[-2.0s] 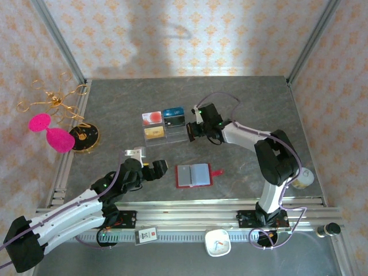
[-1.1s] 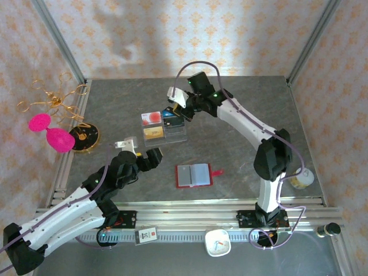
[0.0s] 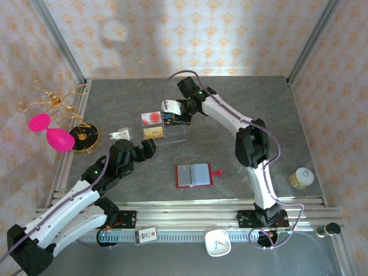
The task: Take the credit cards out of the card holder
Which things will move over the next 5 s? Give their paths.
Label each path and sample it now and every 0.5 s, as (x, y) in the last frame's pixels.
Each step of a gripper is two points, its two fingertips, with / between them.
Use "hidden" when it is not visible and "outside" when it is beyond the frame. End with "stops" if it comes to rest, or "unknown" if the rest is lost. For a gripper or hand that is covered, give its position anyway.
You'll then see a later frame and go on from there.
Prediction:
red card holder: (194, 175) (194, 175) (193, 175) (193, 175) (193, 175) (184, 176) (175, 176) stops
black credit card: (182, 120) (177, 125) stops
black credit card: (184, 175) (184, 175) hidden hidden hidden hidden (166, 179) stops
robot's left gripper: (131, 146)/(151, 141) (131, 147)/(150, 142) (133, 148)/(151, 143) (138, 153)/(155, 148) (142, 162)/(156, 157) (147, 164)/(159, 159) (164, 170)/(166, 169) (177, 173)/(179, 173) (178, 163)/(181, 162) (158, 176)/(161, 175) (160, 174)/(160, 174)
robot's right gripper: (175, 119)/(175, 119) (173, 123)/(173, 123) (172, 124)/(174, 117) (173, 128)/(178, 123) (177, 179)/(183, 174) (180, 175)/(180, 175) (172, 171)/(172, 171) (179, 164)/(185, 162) (188, 163)/(194, 162) (166, 174)/(170, 172) (170, 174)/(173, 173)

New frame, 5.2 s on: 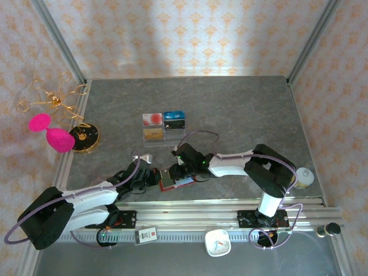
black credit card: (167, 178) (170, 178) (174, 178) (175, 177) (177, 176) (180, 174) (186, 170) (180, 134) (171, 120) (174, 124) (175, 124)
robot's left gripper: (160, 174)/(160, 174) (161, 173)/(161, 173) (168, 170)/(168, 170) (169, 174)/(169, 174) (170, 174)/(170, 174) (170, 174)/(170, 174) (170, 174)/(170, 174) (162, 160)/(177, 159) (141, 153)/(157, 150) (133, 151)/(151, 146) (131, 150)/(150, 145)
robot's right gripper: (171, 174)/(173, 173) (177, 174)/(177, 174) (180, 175)/(181, 175) (178, 175)/(182, 174) (177, 174)/(183, 173) (180, 174)/(180, 174) (189, 167)/(189, 167) (184, 126)/(184, 126) (171, 117)/(171, 117) (175, 121)/(175, 121) (176, 121)/(176, 121)

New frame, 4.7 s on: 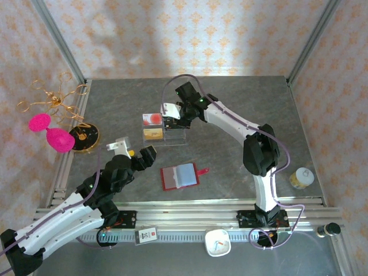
robot's left gripper: (133, 151)/(151, 146) (132, 150)/(150, 145) (133, 151)/(151, 146) (134, 151)/(151, 146) (125, 143)/(145, 135) (94, 138)/(113, 126) (90, 138)/(109, 127) (98, 133)/(118, 125) stops
robot's right gripper: (175, 120)/(175, 120) (176, 121)/(176, 121) (175, 126)/(175, 123) (173, 128)/(176, 113) (195, 119)/(216, 114) (214, 111)/(236, 115) (227, 111)/(248, 115) (235, 115)/(257, 120) (266, 115)/(287, 126) (254, 124)/(274, 131) (254, 126)/(273, 133)

